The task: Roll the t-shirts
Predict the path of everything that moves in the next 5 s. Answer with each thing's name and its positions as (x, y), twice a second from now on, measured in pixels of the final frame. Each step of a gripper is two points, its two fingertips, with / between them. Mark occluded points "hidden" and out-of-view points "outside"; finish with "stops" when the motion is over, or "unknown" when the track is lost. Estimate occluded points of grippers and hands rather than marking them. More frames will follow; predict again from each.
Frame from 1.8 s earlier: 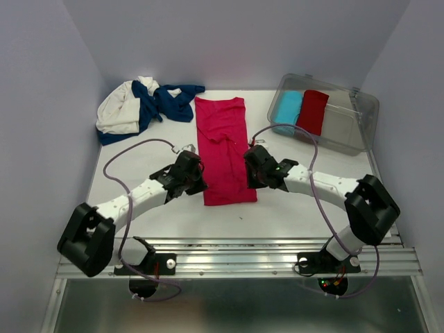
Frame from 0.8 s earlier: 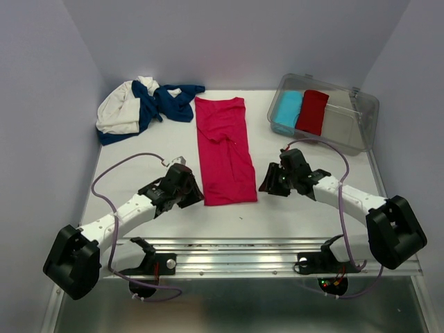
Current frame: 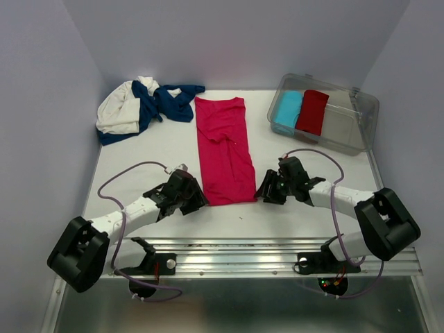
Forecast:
robot's left gripper: (199, 207)/(208, 202) (206, 205)/(206, 205) (204, 206)/(207, 204) (203, 205)/(210, 200) (207, 202)/(207, 202) (207, 201)/(207, 201) (205, 203)/(205, 203) (204, 199)/(204, 199) (201, 184)/(201, 184) (200, 176)/(200, 176) (193, 173)/(203, 169)
robot's right gripper: (253, 197)/(262, 200) (251, 197)/(258, 200) (253, 201)/(257, 203) (253, 201)/(256, 203) (254, 202)/(254, 202) (254, 200)/(254, 200) (255, 198)/(255, 198) (254, 190)/(254, 190) (249, 179)/(249, 179) (246, 171)/(246, 171) (246, 167)/(252, 170)

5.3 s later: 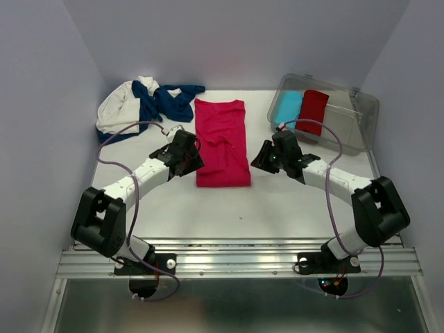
pink t-shirt: (221, 145) (221, 145) (221, 145) (221, 145) (221, 145) (223, 159) (224, 163) stops
robot's left gripper: (191, 169)/(201, 165) (210, 173)/(212, 172) (203, 173)/(205, 172) (203, 165)/(205, 165) (204, 173)/(206, 172) (203, 195)/(205, 195) (215, 193)/(218, 192) (222, 199)/(224, 199) (201, 189)/(210, 185) (192, 208)/(203, 203) (199, 205)/(204, 202)
robot's right gripper: (252, 163)/(257, 165) (243, 177)/(243, 178) (238, 173)/(239, 173) (243, 165)/(243, 165) (244, 174)/(244, 174) (250, 192)/(250, 192) (235, 187)/(235, 187) (234, 196)/(235, 196) (248, 185)/(258, 187) (249, 204)/(260, 208) (248, 205)/(255, 207)

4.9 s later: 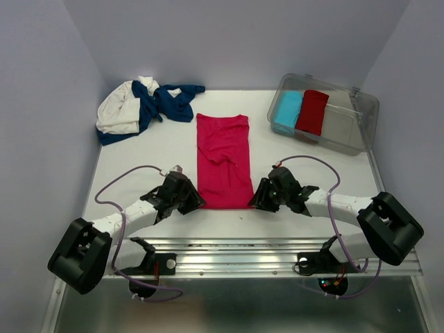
pink t-shirt: (224, 163) (224, 163) (224, 163) (224, 163) (223, 157) (222, 152) (222, 150) stops
robot's left gripper: (198, 206)/(205, 202) (199, 206)/(205, 202) (198, 207)/(203, 205) (200, 205)/(200, 205) (200, 190)/(200, 190) (198, 176)/(198, 176) (197, 170)/(197, 170) (189, 166)/(200, 161) (200, 168)/(205, 166) (205, 167)/(209, 165) (201, 163)/(205, 162)
robot's right gripper: (248, 204)/(255, 207) (249, 205)/(254, 207) (249, 207)/(253, 209) (250, 205)/(250, 205) (248, 193)/(248, 193) (249, 176)/(249, 176) (246, 167)/(246, 167) (246, 162)/(254, 164) (242, 168)/(243, 168) (239, 167)/(241, 167) (239, 162)/(241, 162)

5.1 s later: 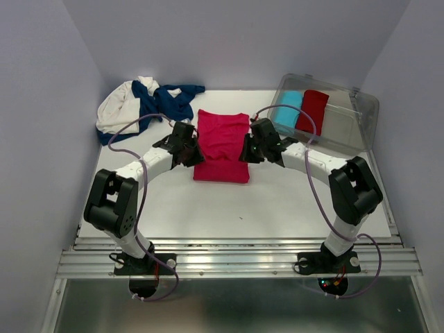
pink t-shirt: (222, 148) (222, 148) (222, 148) (223, 154) (215, 175) (212, 177) (210, 177) (210, 177) (210, 177) (210, 176) (213, 177)
robot's left gripper: (201, 162)/(204, 160) (199, 161)/(203, 160) (199, 170)/(203, 169) (213, 185)/(217, 184) (225, 210)/(230, 209) (230, 190)/(235, 189) (221, 185)/(230, 185) (222, 187)/(234, 189) (229, 202)/(242, 207) (237, 204)/(237, 204) (243, 204)/(243, 204)
robot's right gripper: (239, 160)/(241, 160) (238, 160)/(240, 161) (237, 169)/(240, 169) (242, 171)/(245, 171) (251, 162)/(257, 162) (249, 178)/(254, 178) (246, 183)/(252, 183) (274, 166)/(289, 168) (276, 172)/(294, 176) (269, 179)/(288, 184) (255, 181)/(268, 190)

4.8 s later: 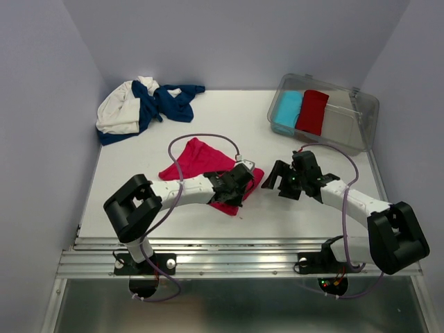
pink t-shirt: (212, 176) (216, 179) (216, 180) (215, 180) (215, 180) (215, 180) (216, 182) (218, 182) (216, 182) (210, 181) (209, 180)
robot's left gripper: (238, 202)/(238, 202) (243, 206)/(243, 206) (234, 199)/(249, 206) (239, 199)/(254, 206) (244, 202)/(244, 202) (240, 194)/(240, 194) (237, 197)/(237, 197) (232, 197)/(232, 197) (230, 196)/(230, 196) (215, 187)/(225, 185) (208, 182)/(218, 181)
robot's right gripper: (262, 186)/(277, 193) (247, 182)/(257, 191) (248, 187)/(249, 187) (248, 187)/(249, 187) (248, 187)/(249, 187) (252, 170)/(264, 182) (258, 170)/(273, 181) (251, 185)/(255, 187) (240, 190)/(241, 190) (235, 186)/(235, 186) (235, 183)/(235, 183)

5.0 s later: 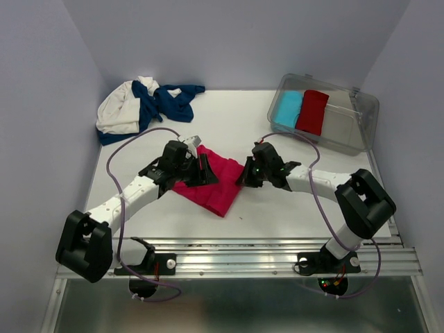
pink t-shirt: (209, 180) (211, 180) (213, 180) (215, 180) (216, 180) (216, 180) (222, 182) (232, 188) (239, 191) (237, 190) (235, 189)
robot's left gripper: (208, 182)/(218, 181) (222, 185)/(222, 185) (221, 188)/(221, 188) (220, 191)/(220, 191) (220, 190)/(220, 190) (220, 189)/(220, 189) (223, 202)/(223, 202) (241, 207)/(241, 207) (252, 203)/(262, 207) (247, 211)/(258, 216) (250, 212)/(250, 212)
robot's right gripper: (235, 183)/(235, 183) (238, 177)/(238, 177) (225, 165)/(226, 165) (234, 169)/(234, 169) (237, 167)/(238, 167) (236, 174)/(237, 174) (244, 179)/(244, 179) (265, 184)/(265, 184) (279, 168)/(290, 172) (282, 175)/(299, 183) (273, 180)/(289, 188)

